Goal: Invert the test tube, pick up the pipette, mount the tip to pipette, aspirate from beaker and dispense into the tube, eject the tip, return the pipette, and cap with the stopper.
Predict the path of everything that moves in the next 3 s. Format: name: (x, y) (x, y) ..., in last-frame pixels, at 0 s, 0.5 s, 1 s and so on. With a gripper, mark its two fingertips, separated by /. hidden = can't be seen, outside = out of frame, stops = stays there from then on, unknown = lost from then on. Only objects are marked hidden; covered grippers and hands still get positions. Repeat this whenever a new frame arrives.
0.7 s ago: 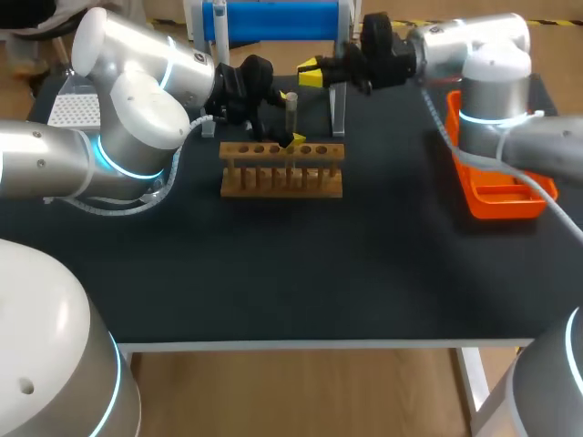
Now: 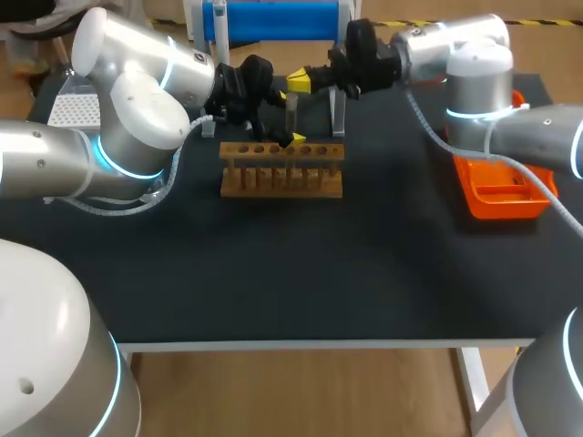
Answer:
robot's right gripper: (284, 85)/(284, 85) (285, 90)/(285, 90) (284, 94)/(284, 94) (285, 91)/(285, 91) (300, 80)/(296, 70) (337, 100)/(331, 69) (349, 111)/(347, 79)

